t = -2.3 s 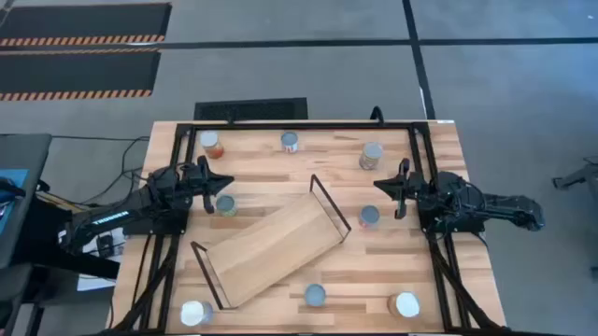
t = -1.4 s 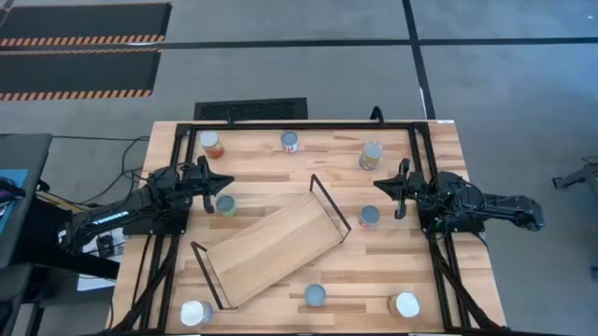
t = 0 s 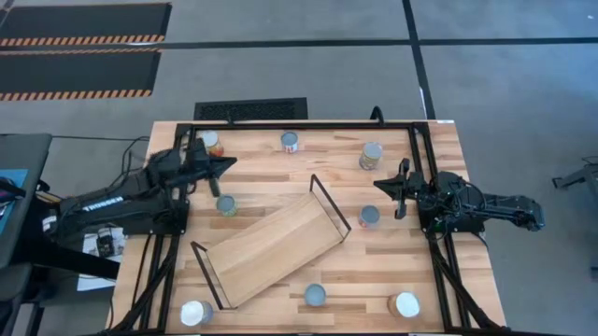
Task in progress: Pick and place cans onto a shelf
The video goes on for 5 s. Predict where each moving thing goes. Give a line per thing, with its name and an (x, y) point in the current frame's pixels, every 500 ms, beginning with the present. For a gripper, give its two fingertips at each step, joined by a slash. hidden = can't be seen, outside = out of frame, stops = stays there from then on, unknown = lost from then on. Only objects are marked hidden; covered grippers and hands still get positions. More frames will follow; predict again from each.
red-orange labeled can: (212, 145) hidden (212, 145) (212, 145) (213, 145) (222, 150) (234, 188) hidden hidden hidden hidden
robot's left gripper: (238, 159)/(238, 159) (225, 145)/(225, 145) (215, 140)/(218, 145) (212, 138)/(216, 144) (212, 140)/(214, 142) (216, 143)/(216, 143) (228, 192)/(228, 192) (231, 230)/(231, 230) (225, 242)/(225, 242) stops

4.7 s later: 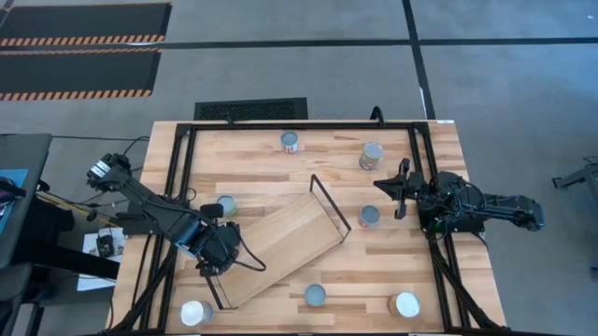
red-orange labeled can: hidden hidden hidden hidden hidden (227, 244) (227, 244) (226, 244) (222, 246) (221, 256) (222, 259)
robot's left gripper: (222, 243)/(222, 243) (224, 245)/(224, 245) (226, 251)/(226, 251) (224, 253)/(224, 253) (227, 251)/(226, 256) (245, 216)/(246, 221) (240, 198)/(240, 198) (232, 202)/(235, 209) (233, 193)/(238, 203) (233, 194)/(238, 204) (228, 214)/(228, 220)

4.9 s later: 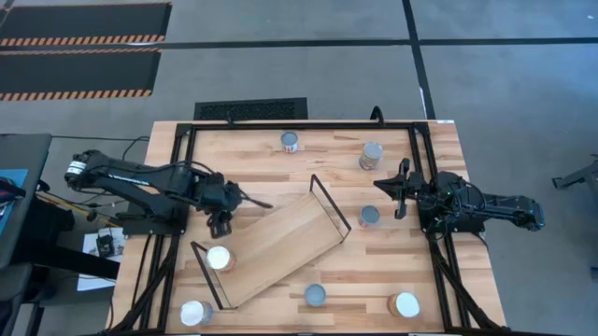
red-orange labeled can: (221, 259) (222, 259) (223, 259) (227, 251) (226, 247) stops
green labeled can: hidden (227, 205) (227, 205) (227, 205) (227, 205) hidden hidden hidden (212, 210) stops
robot's left gripper: (231, 208)/(232, 217) (222, 248)/(221, 249) (224, 254)/(224, 254) (228, 247)/(228, 247) (229, 239)/(229, 239) (232, 215)/(232, 215) (227, 196)/(227, 196) (230, 197)/(233, 204) (231, 200)/(233, 205) (227, 200)/(227, 201) (219, 203)/(218, 212)

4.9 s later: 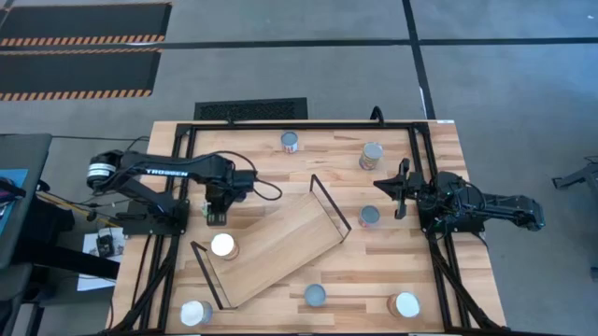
green labeled can: (211, 209) (210, 208) (209, 208) (207, 208) (197, 208) (198, 204) (199, 204) (202, 202) (209, 197) (220, 196) (252, 216)
robot's left gripper: (219, 205)/(219, 211) (218, 203)/(214, 214) (219, 201)/(214, 209) (217, 204)/(213, 210) (207, 207)/(207, 207) (210, 197)/(210, 197) (209, 196)/(206, 206) (204, 201)/(201, 210) (196, 204)/(196, 206) (222, 196)/(222, 197) (253, 220)/(252, 221)

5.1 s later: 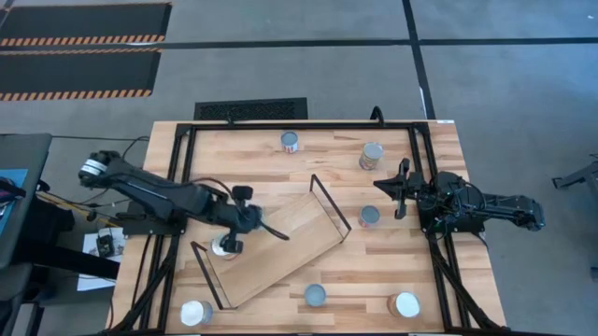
green labeled can: (253, 219) (252, 230) (251, 234) hidden hidden hidden (253, 234) stops
robot's left gripper: (254, 223)/(254, 224) (252, 234)/(252, 234) (251, 238)/(251, 239) (251, 239)/(250, 241) (252, 239)/(252, 241) (259, 233)/(257, 241) (276, 219)/(276, 219) (274, 202)/(274, 202) (266, 196)/(266, 196) stops
robot's right gripper: (373, 183)/(374, 181) (373, 183)/(374, 181) (373, 183)/(374, 181) (373, 183)/(374, 181) (373, 183)/(374, 181) (373, 183)/(374, 181) (373, 183)/(374, 181) (373, 183)/(374, 181) (375, 180)/(375, 178) (376, 162)/(376, 161) (366, 156)/(373, 148)

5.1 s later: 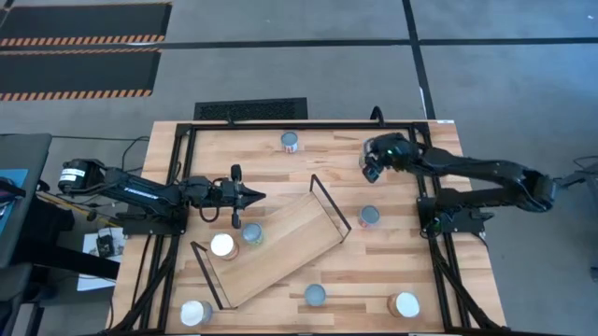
tall yellowish labeled can: (371, 156) (370, 155) (349, 147) (323, 140) (297, 194) (279, 219) stops
robot's right gripper: (363, 157)/(371, 148) (361, 152)/(362, 151) (343, 146)/(343, 146) (327, 144)/(327, 144) (298, 206)/(298, 206) (281, 227)/(281, 226) (279, 227)/(279, 227) (276, 226)/(276, 225) (277, 226)/(277, 223) (271, 229)/(270, 221) (312, 217)/(312, 217)

